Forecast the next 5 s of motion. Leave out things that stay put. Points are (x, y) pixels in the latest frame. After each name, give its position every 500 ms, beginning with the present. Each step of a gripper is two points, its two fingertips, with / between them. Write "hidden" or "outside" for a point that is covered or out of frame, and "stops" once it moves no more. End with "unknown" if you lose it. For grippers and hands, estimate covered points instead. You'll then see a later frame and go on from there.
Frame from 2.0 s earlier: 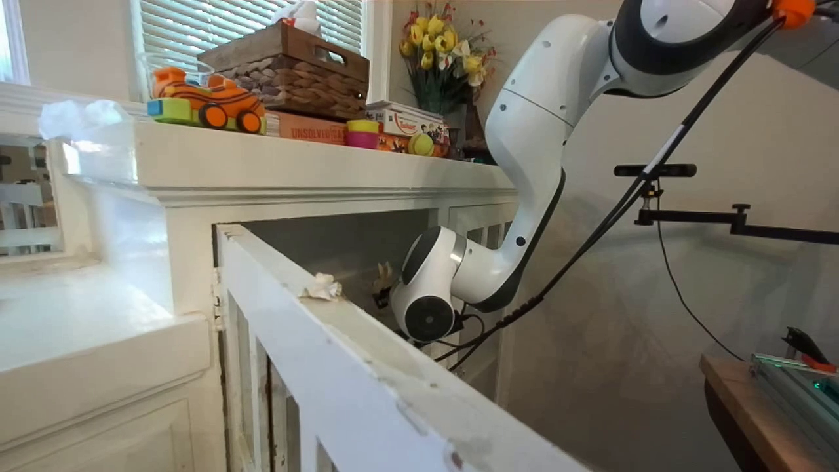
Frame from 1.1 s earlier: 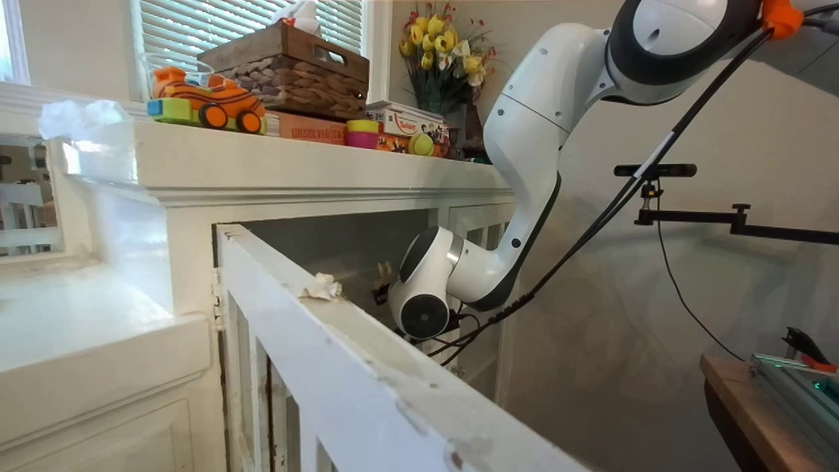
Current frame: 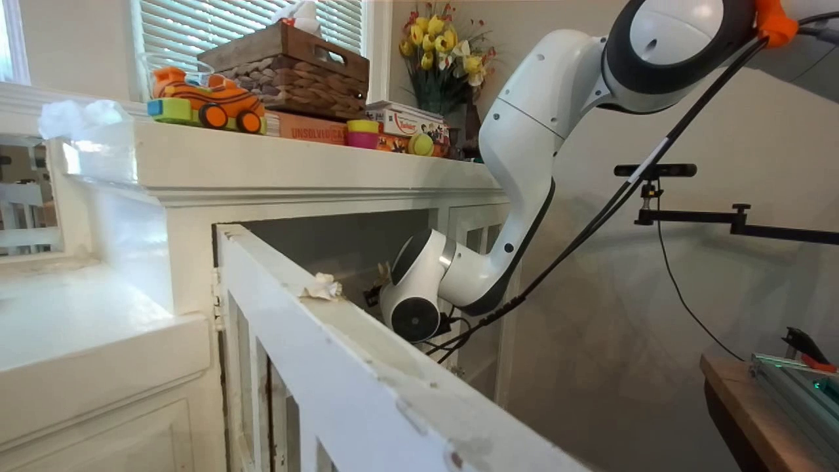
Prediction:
gripper: (409, 278)/(376, 289) (406, 279)/(373, 290) (404, 279)/(371, 289) (403, 279)/(370, 290) (402, 280)/(369, 290) (401, 280)/(368, 290) (395, 282)/(373, 288) (389, 283)/(378, 286) (381, 284)/(374, 286) (377, 282)/(371, 285) (390, 288)/(383, 291)

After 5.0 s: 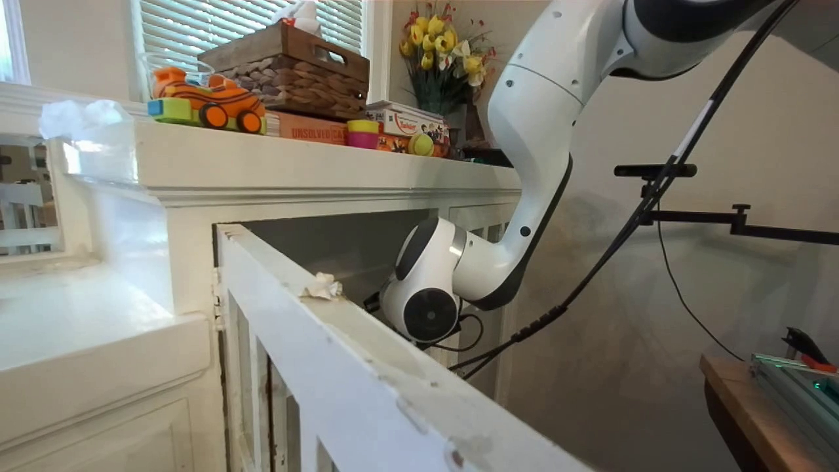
yellow toy rabbit: (396, 302) (398, 298) (393, 283) (361, 260) (352, 234) (353, 198) (364, 166) (382, 139) (399, 112) (438, 101) (486, 101)
gripper: (390, 288)/(383, 291) (393, 295)/(387, 300) (393, 281)/(388, 288) (352, 251)/(347, 258) (342, 222)/(338, 229) (346, 192)/(341, 197) (347, 150)/(342, 155) (357, 123)/(352, 127) (388, 97)/(382, 99) (437, 90)/(431, 92) (490, 90)/(484, 92)

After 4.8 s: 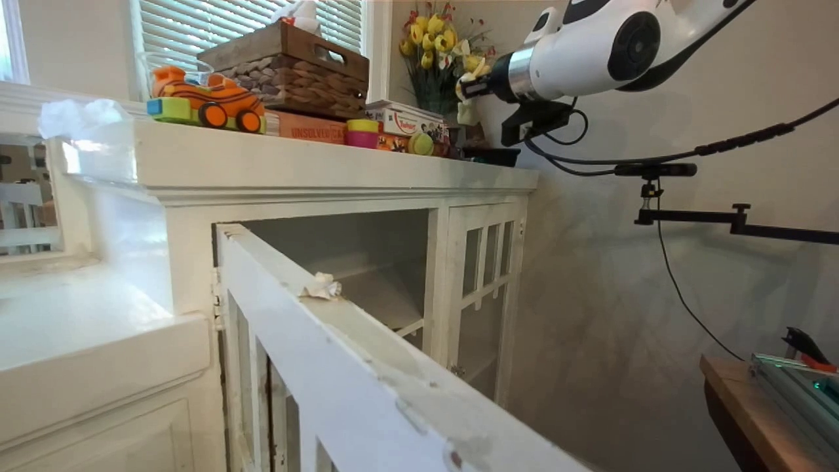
yellow toy rabbit: (468, 98) (512, 106) (527, 105) (526, 106) (523, 102) (518, 106) (513, 110) (507, 116) (498, 120) (489, 124) (486, 125)
gripper: (468, 88)/(462, 90) (516, 95)/(509, 97) (531, 92)/(524, 93) (529, 94)/(522, 96) (528, 92)/(521, 93) (520, 97)/(514, 98) (518, 103)/(512, 104) (509, 111)/(504, 111) (500, 118)/(495, 118) (492, 122)/(487, 122) (494, 122)/(478, 120)

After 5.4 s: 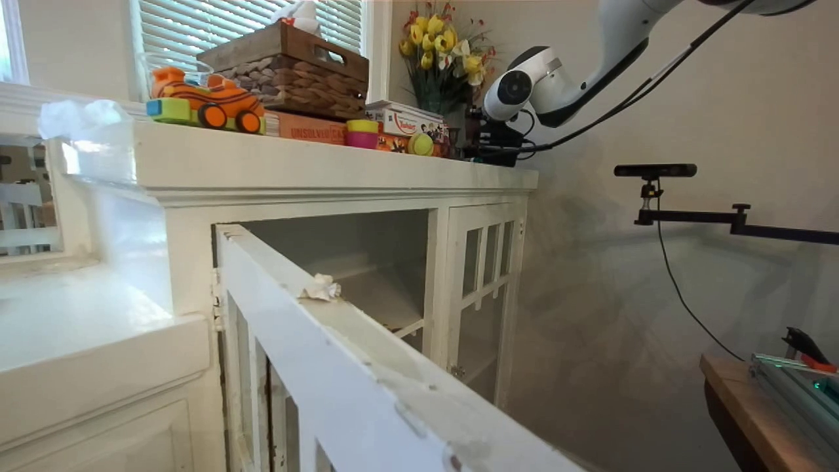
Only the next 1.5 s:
gripper: (499, 119)/(472, 117) (485, 111)/(458, 110) (487, 84)/(459, 87) (482, 72)/(456, 74)

